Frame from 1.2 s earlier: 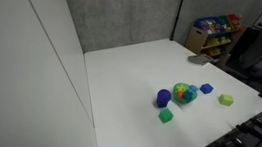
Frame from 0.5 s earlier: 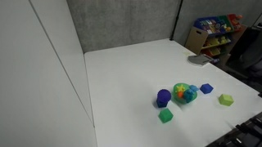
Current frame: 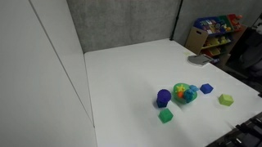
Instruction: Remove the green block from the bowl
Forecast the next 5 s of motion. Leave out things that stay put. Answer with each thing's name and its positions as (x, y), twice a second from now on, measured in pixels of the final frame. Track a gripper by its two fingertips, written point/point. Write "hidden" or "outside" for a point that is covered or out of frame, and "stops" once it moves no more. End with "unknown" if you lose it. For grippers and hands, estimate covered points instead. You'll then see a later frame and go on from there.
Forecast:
teal toy: (188, 96) (188, 96) (188, 96) (188, 96) (188, 96) (188, 96) (188, 96) (188, 96) (188, 96) (188, 94) (188, 89)
gripper: outside/(253, 46) (243, 56)/(223, 56) (223, 63)/(205, 64) (209, 71)/(193, 72) (205, 80)/(190, 82) (208, 90)/(193, 91) (207, 96)/(191, 96) (201, 98)/(185, 96) (196, 99)/(181, 98) (191, 100)/(184, 99) (190, 94)/(187, 94)

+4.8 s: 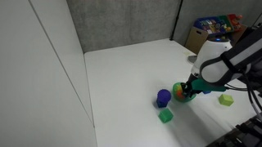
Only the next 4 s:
teal toy: (187, 93) (189, 84) (201, 75) (217, 75) (224, 80) (221, 93) stops
gripper: (190, 97)/(186, 96) (192, 87)/(190, 87) (204, 78)/(202, 78) (220, 78)/(218, 78) (229, 82)/(224, 81) (234, 81)/(218, 79) (238, 77)/(218, 75) (247, 64)/(225, 65) (250, 40)/(232, 42)

